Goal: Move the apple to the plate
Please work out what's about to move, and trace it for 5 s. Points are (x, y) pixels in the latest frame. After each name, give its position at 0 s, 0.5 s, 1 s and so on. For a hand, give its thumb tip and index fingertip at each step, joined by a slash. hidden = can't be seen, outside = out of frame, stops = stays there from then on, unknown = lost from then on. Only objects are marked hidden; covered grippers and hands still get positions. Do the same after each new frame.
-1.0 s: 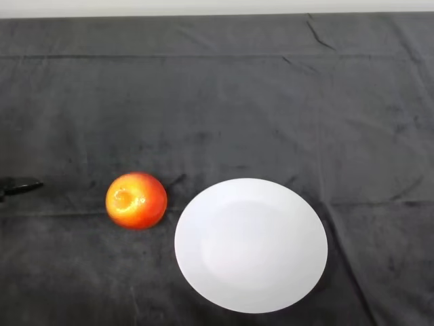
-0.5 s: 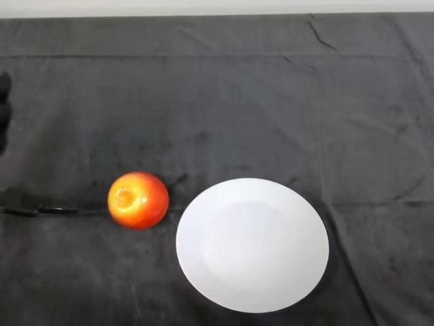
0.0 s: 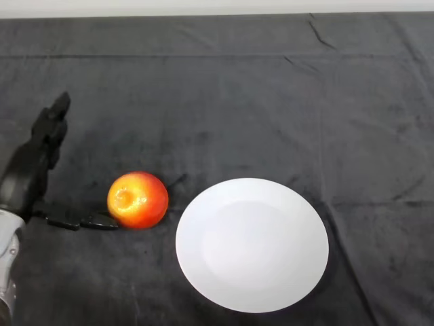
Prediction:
red and yellow apple: (138, 200) (138, 200) (138, 200) (137, 197) (152, 192) (184, 164) (233, 196) (254, 213) (260, 222) (279, 215) (287, 238)
black robot hand: (118, 226)/(66, 93) (136, 238)/(100, 104) (153, 251)/(129, 117) (162, 225)/(167, 165) (177, 223)/(184, 166) (204, 202)/(222, 136) (247, 238)/(275, 175) (264, 256)/(300, 198) (264, 268)/(306, 194) (250, 283)/(302, 147) (206, 228)/(233, 80)

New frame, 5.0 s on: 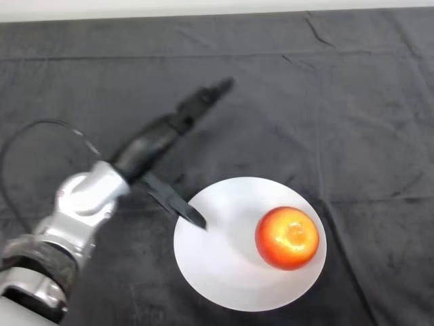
red and yellow apple: (287, 238) (291, 224) (285, 218) (292, 228) (283, 217) (292, 225) (288, 219) (290, 222) (289, 221) (285, 219) (290, 222)
black robot hand: (206, 228)/(233, 80) (135, 159)/(84, 0) (42, 113)/(0, 0) outside outside outside outside outside outside outside outside

